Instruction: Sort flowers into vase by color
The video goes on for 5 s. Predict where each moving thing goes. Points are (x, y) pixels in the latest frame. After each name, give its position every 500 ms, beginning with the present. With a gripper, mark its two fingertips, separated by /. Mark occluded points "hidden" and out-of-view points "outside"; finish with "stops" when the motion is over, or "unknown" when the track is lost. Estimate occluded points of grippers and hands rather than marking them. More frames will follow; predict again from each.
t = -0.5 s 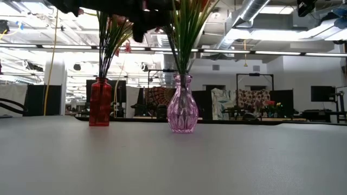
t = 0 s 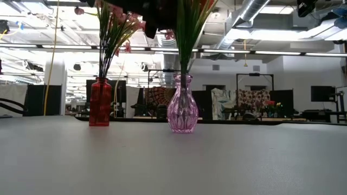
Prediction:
red flower bunch with green leaves: (189, 35) (186, 35) (184, 34) (181, 34) stops
robot's left gripper: (193, 24)/(197, 19) (188, 28)/(193, 19) (169, 10)/outside outside outside outside outside (86, 12)/(86, 12) (89, 39)/(89, 39) (94, 45)/(94, 45) (94, 51)/(94, 51)
robot's right gripper: outside outside outside outside outside outside outside (295, 7)/(294, 8) (289, 21)/(288, 22) (276, 28)/(276, 28) (269, 55)/(269, 55)

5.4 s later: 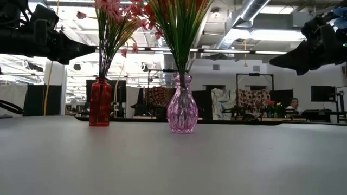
robot's right gripper: (270, 62)/(270, 63) (267, 56)/(266, 56) stops

